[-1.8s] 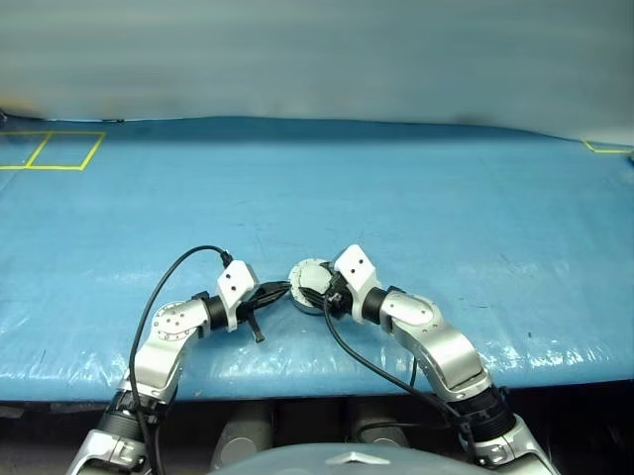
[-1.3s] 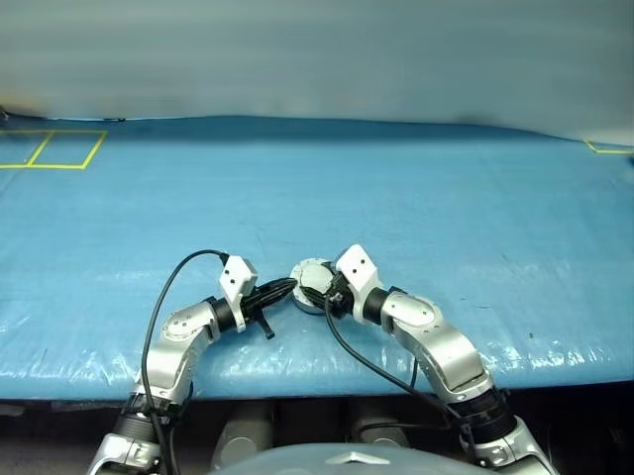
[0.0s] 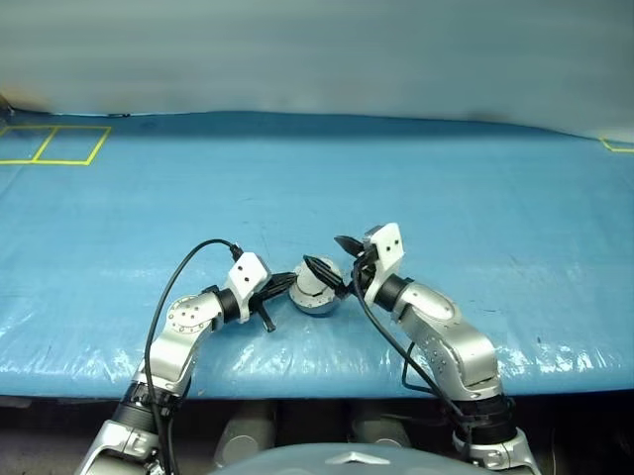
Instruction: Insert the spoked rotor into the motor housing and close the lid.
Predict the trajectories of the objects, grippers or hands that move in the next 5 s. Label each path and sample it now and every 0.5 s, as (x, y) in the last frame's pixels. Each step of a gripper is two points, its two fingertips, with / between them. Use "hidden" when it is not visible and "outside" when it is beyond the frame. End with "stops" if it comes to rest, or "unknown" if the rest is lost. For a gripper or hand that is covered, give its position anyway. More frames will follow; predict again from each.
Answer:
silver round motor housing: (316, 285) (316, 285) (316, 284) (312, 278) (314, 265) (307, 231) (294, 215) (287, 216) (282, 221) (280, 225) (280, 227)
left gripper: (297, 277)/(295, 274) (295, 277)/(293, 274) (292, 276)/(290, 273) (287, 288)/(285, 285) (271, 281)/(269, 278) (270, 262)/(263, 256) (275, 251)/(263, 244) (278, 234)/(269, 237) (282, 214)/(276, 230) (285, 203)/(281, 226) (285, 206)/(281, 228)
right gripper: (303, 255)/(334, 237) (313, 272)/(329, 269) (322, 288)/(325, 301) (324, 282)/(327, 295) (328, 266)/(329, 281) (329, 227)/(328, 244) (319, 210)/(319, 228) (312, 210)/(314, 227) (306, 214)/(310, 229) stops

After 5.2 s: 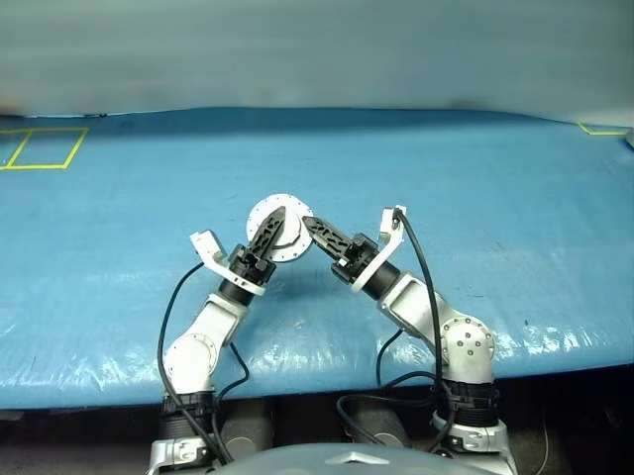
silver round motor housing: (279, 228) (284, 222) (244, 213) (225, 219) (212, 224) (206, 228) (202, 229) (207, 229) (204, 229) stops
left gripper: (284, 207)/(280, 229) (288, 200)/(284, 222) (243, 192)/(244, 214) (224, 198)/(226, 219) (209, 203)/(213, 223) (194, 204)/(197, 223) (174, 195)/(168, 210) (205, 187)/(168, 192) (256, 221)/(212, 221) (241, 226)/(196, 228) (237, 214)/(191, 216)
right gripper: (302, 217)/(305, 232) (303, 206)/(309, 224) (305, 205)/(311, 222) (308, 228)/(315, 238) (304, 285)/(325, 268) (304, 283)/(325, 265) (310, 276)/(332, 259) (340, 248)/(366, 237) (371, 236)/(402, 231) (371, 232)/(402, 226) (367, 223)/(399, 217)

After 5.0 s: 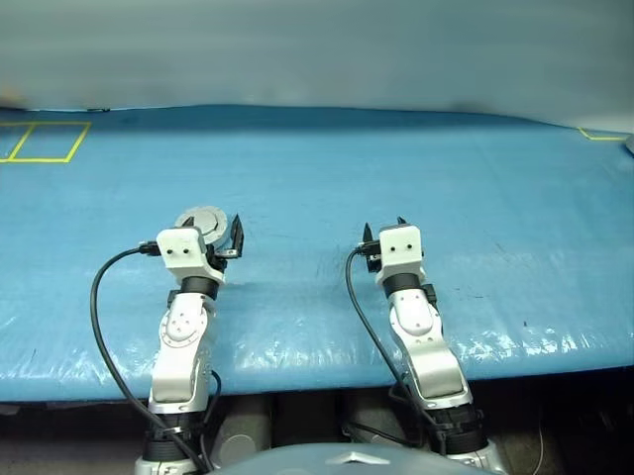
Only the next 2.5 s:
left gripper: (237, 214)/(191, 216) (225, 212)/(179, 216) (237, 215)/(191, 218) (243, 215)/(208, 217) (235, 218)/(222, 219) (232, 221)/(228, 221)
right gripper: (367, 223)/(399, 217) (364, 223)/(395, 217) (369, 225)/(401, 220) (383, 226)/(410, 223) (393, 226)/(404, 224) (399, 228)/(403, 227)

